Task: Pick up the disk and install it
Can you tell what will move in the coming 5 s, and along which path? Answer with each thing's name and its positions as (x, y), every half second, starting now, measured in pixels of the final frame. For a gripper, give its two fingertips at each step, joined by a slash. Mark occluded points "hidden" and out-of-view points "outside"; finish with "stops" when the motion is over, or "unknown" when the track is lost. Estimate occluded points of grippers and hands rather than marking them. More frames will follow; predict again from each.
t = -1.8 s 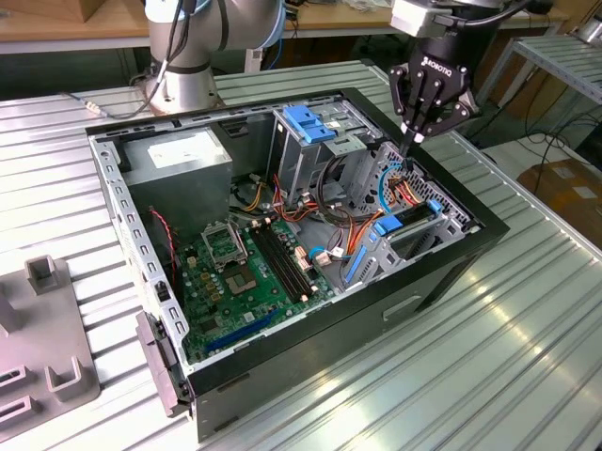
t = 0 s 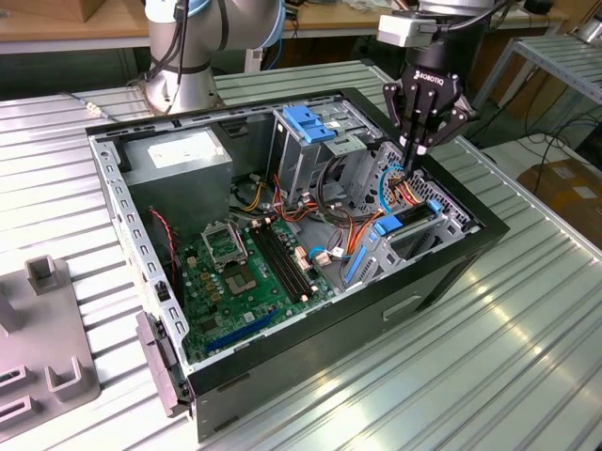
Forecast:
blue SATA cable: (387, 181) (387, 182) (387, 183) (389, 187) (390, 190) stops
gripper: (411, 166)/(415, 168) (411, 167)/(414, 169) (411, 171)/(415, 173) (420, 183)/(423, 185) (419, 188)/(422, 190) (418, 191)/(421, 194) (416, 195)/(419, 197) (415, 196)/(418, 198) (411, 197)/(415, 200) (413, 199)/(417, 202) (413, 202)/(417, 204)

